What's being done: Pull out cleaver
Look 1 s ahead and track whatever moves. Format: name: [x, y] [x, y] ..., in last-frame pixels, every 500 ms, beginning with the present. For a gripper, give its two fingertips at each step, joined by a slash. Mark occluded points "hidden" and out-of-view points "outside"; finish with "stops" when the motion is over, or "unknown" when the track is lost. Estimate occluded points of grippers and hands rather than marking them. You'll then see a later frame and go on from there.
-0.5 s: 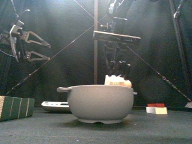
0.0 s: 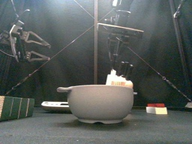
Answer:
black-handled cleaver: [112, 75] [114, 64] [114, 53]
right gripper: [111, 61]/[116, 61] [112, 49]/[117, 50] [114, 37]/[119, 38]

